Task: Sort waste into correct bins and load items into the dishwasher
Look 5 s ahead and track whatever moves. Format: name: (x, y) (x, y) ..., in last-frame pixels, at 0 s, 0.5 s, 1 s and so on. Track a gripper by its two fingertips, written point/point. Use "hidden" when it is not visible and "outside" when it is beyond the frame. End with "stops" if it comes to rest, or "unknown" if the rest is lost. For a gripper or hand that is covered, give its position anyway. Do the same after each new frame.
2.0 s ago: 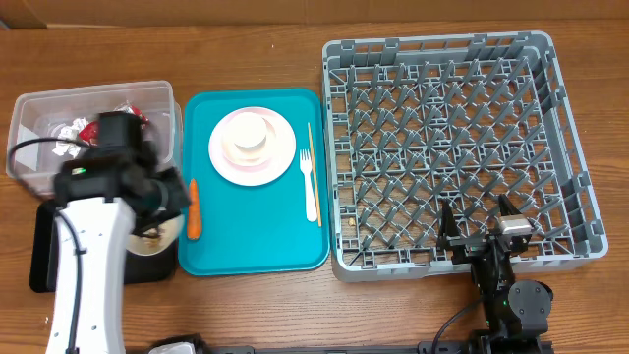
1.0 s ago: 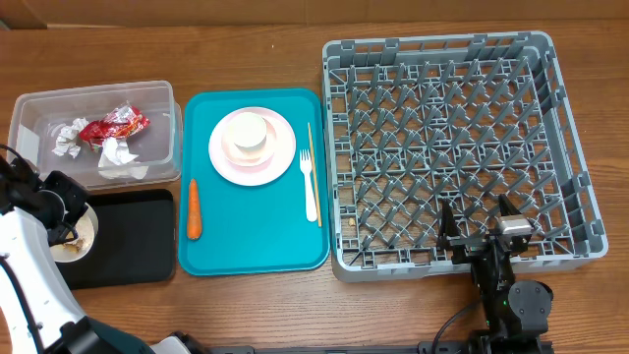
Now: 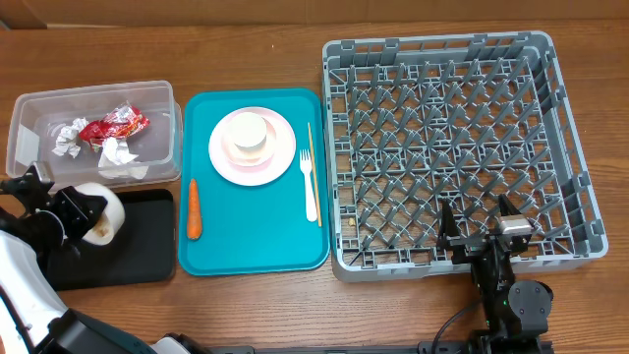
white bowl: (98, 213) (110, 205) (81, 210) (79, 204) (82, 204) (93, 196) (108, 204) (110, 202) (112, 204) (114, 206) (167, 196)
rice and food scraps: (99, 227) (114, 232) (108, 258) (108, 257) (108, 256) (105, 255) stops
robot's left gripper: (105, 199)/(105, 199) (114, 203)/(114, 203) (83, 213)/(83, 213) (80, 209)/(80, 209) (84, 208)/(84, 207) (94, 201)/(94, 201) (99, 199)/(100, 199) (100, 198)/(100, 198) (97, 196)/(97, 195) (107, 200)/(107, 200) (168, 166)/(168, 166)

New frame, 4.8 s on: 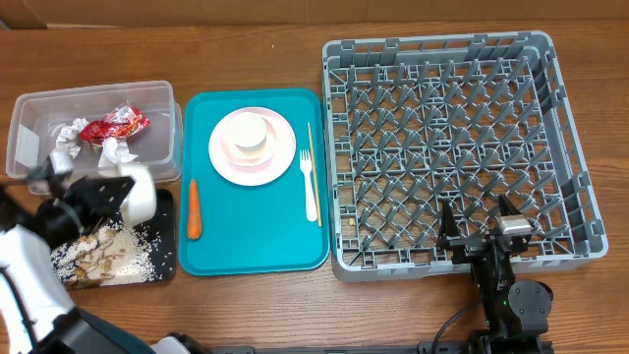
white bowl: (136, 194) (214, 200) (270, 211) (271, 223) stops
robot's left gripper: (136, 176)/(136, 176) (239, 184)/(239, 184) (296, 210)/(296, 210) (291, 219)/(299, 220) (279, 210)/(306, 213) (218, 185)/(245, 183) (191, 208)/(207, 202) (189, 224)/(204, 219) (186, 230)/(202, 224) (189, 227)/(199, 223) (199, 223)/(209, 220)

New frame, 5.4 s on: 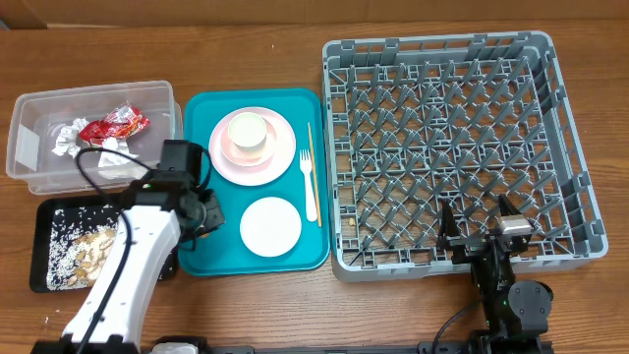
orange carrot: (195, 208) hidden hidden (116, 214) hidden hidden hidden (120, 212) stops
white cup: (248, 134) (248, 134) (248, 134) (248, 134) (248, 134) (248, 134) (248, 134) (248, 134) (249, 134) (247, 125) (257, 115)
robot's left gripper: (193, 225)/(204, 221) (123, 231)/(131, 222) (116, 234)/(119, 224) (132, 226)/(134, 216) (123, 215)/(135, 187) (164, 163)/(186, 147) (215, 137)/(241, 127) (222, 144)/(245, 134) (231, 142)/(238, 139) (233, 140)/(233, 140) (244, 110)/(245, 110)

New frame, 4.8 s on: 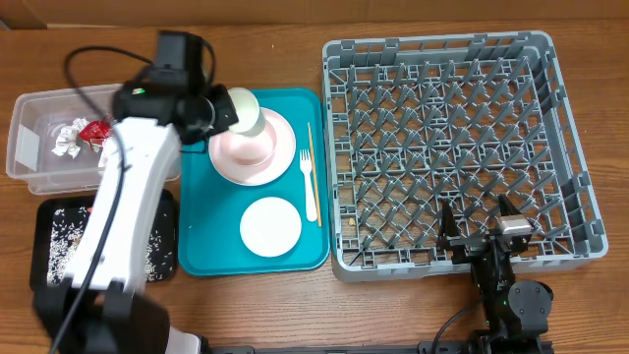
white cup: (243, 112) (277, 120) (280, 121) (306, 129) (331, 142) (354, 155) (365, 164) (375, 173) (378, 176) (376, 173) (374, 168)
robot's left gripper: (222, 118)/(222, 118) (261, 119)/(261, 119) (253, 118)/(253, 118) (284, 120)/(284, 120) (323, 131)/(323, 131) (339, 140)/(339, 140) (362, 154)/(362, 154) (365, 157)/(365, 157) stops
robot's right gripper: (445, 202)/(498, 194) (444, 202)/(498, 194) (418, 216)/(459, 201) (403, 204)/(432, 183) (390, 217)/(393, 181) (395, 228)/(387, 179) (396, 229)/(387, 179) (394, 220)/(388, 176) (391, 210)/(387, 169) (388, 201)/(384, 174) (386, 196)/(385, 169)

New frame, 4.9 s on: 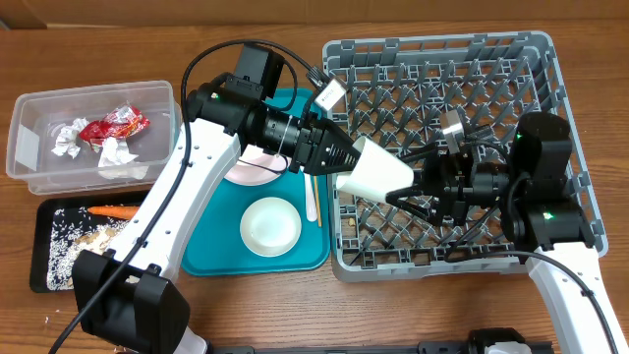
white cup: (374, 172) (374, 149) (414, 122) (453, 95) (428, 106) (412, 116) (397, 127) (391, 132) (390, 135) (388, 141) (387, 144)
robot's left gripper: (367, 157)/(367, 161) (340, 138)/(342, 143) (307, 139)/(315, 141) (277, 144)/(290, 144) (269, 147)/(284, 147) (265, 158)/(279, 157) (266, 154)/(280, 153) (266, 153)/(280, 152) (266, 153)/(280, 152) (261, 154)/(273, 154) (221, 199)/(243, 196)
robot's right gripper: (387, 199)/(384, 172) (383, 172)/(390, 151) (418, 135)/(441, 134) (447, 112)/(479, 116) (408, 111)/(437, 111) (377, 128)/(405, 123) (376, 131)/(403, 126) (378, 134)/(405, 129) (367, 135)/(412, 126) (377, 122)/(426, 113) (382, 137)/(434, 129)

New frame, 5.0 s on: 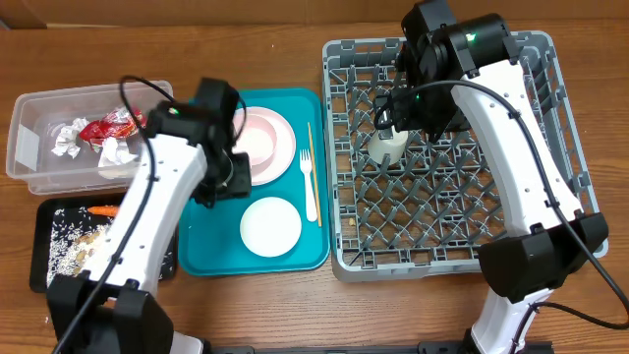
white bowl: (270, 227) (270, 227) (270, 232) (274, 189) (284, 163) (297, 164) (302, 158) (324, 133) (357, 96) (391, 60) (397, 53)
robot's left gripper: (221, 199)/(243, 196) (234, 235)/(252, 232) (244, 240)/(244, 240) (241, 179)/(241, 179) (253, 169)/(253, 169) (270, 171)/(270, 171) (273, 171)/(286, 170) (219, 142)/(248, 133) (196, 147)/(244, 134) stops
robot's right gripper: (382, 137)/(434, 129) (382, 137)/(433, 129) (382, 137)/(433, 129) (357, 145)/(404, 137) (316, 174)/(358, 155) (321, 164)/(335, 157) (333, 154)/(333, 153) (332, 115)/(333, 115) (414, 29)/(414, 29) (432, 44)/(432, 44) (416, 55)/(416, 55)

